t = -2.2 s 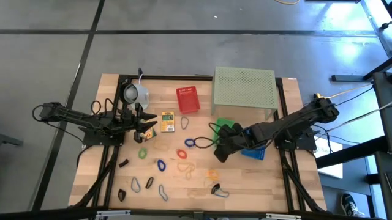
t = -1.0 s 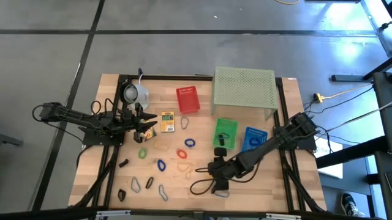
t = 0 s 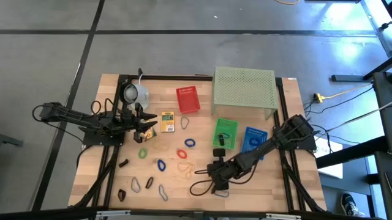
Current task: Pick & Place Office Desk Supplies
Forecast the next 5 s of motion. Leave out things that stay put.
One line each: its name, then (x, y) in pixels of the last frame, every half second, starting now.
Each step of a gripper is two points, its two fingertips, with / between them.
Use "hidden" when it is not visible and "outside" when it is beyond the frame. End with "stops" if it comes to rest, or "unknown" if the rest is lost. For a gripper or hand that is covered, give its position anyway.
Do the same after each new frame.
yellow hair tie: hidden (202, 159) (197, 152) hidden hidden hidden hidden hidden hidden hidden (252, 144)
robot's right gripper: (212, 169)/(212, 169) (201, 155)/(201, 154) (197, 147)/(197, 145) (214, 139)/(215, 138) (245, 135)/(246, 134) (256, 140)/(257, 139) (257, 140)/(258, 140) (254, 142)/(255, 141) (253, 143)/(256, 141) (251, 147)/(256, 143) (219, 169)/(221, 164)

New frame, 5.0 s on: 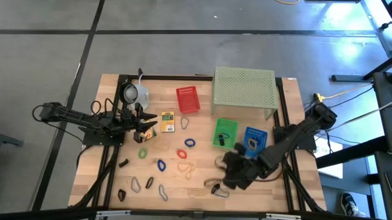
black hair clip: (216, 188) (216, 188) (216, 188) (216, 188) (216, 188) (201, 158) (192, 144) (200, 141) (211, 137) (218, 133) hidden
robot's right gripper: (219, 169)/(221, 164) (216, 184)/(216, 178) (216, 190)/(216, 182) (218, 188)/(218, 183) (218, 185)/(218, 185) (204, 157)/(204, 157) (193, 140)/(194, 139) (205, 140)/(205, 139) (218, 136)/(219, 136) (225, 132)/(225, 131) (228, 132)/(228, 132)

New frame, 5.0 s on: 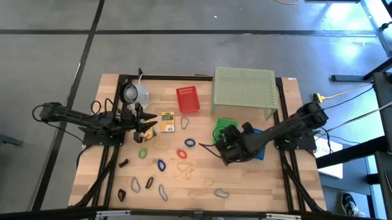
robot's right gripper: (228, 132)/(228, 132) (229, 134)/(229, 133) (228, 134)/(229, 133) (226, 135)/(231, 131) (207, 136)/(212, 132) (188, 147)/(191, 141) (186, 145)/(190, 137) (188, 148)/(190, 140) (190, 149)/(191, 144) (189, 148)/(189, 147) (174, 148)/(174, 147)

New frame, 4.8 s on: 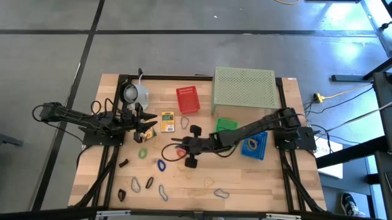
blue hair tie: hidden (178, 147) (201, 145) hidden hidden hidden hidden hidden hidden hidden (249, 152)
robot's right gripper: (180, 147)/(180, 146) (180, 149)/(181, 147) (204, 146)/(204, 144) (242, 141)/(243, 140) (253, 144)/(254, 144) (252, 150)/(254, 149) (242, 151)/(247, 147) (212, 152)/(215, 146) (191, 155)/(193, 148) (183, 156)/(185, 146) (184, 152)/(187, 144)

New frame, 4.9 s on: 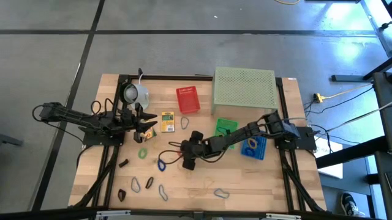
red hair tie: (182, 154) hidden hidden (196, 135) (199, 134) hidden hidden hidden (251, 141) hidden hidden
robot's right gripper: (183, 153)/(186, 145) (186, 152)/(187, 149) (187, 153)/(188, 152) (192, 137)/(192, 137) (201, 131)/(201, 130) (204, 138)/(205, 137) (226, 139)/(226, 138) (250, 150)/(251, 149) (255, 147)/(256, 146) (255, 148)/(257, 147) (253, 151)/(258, 147)

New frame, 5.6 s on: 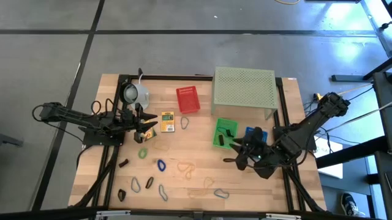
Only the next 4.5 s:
robot's left gripper: (158, 117)/(158, 122) (157, 116)/(157, 120) (152, 116)/(151, 121) (170, 118)/(169, 124) (176, 113)/(179, 120) (172, 112)/(173, 119) (169, 107)/(170, 114) (169, 110)/(170, 115) (168, 109)/(169, 112) (167, 111)/(167, 112)
robot's right gripper: (230, 145)/(232, 140) (225, 148)/(228, 143) (224, 147)/(226, 142) (223, 138)/(226, 132) (226, 134)/(228, 129) (226, 128)/(229, 124) (232, 118)/(235, 114) (234, 115)/(238, 111) stops

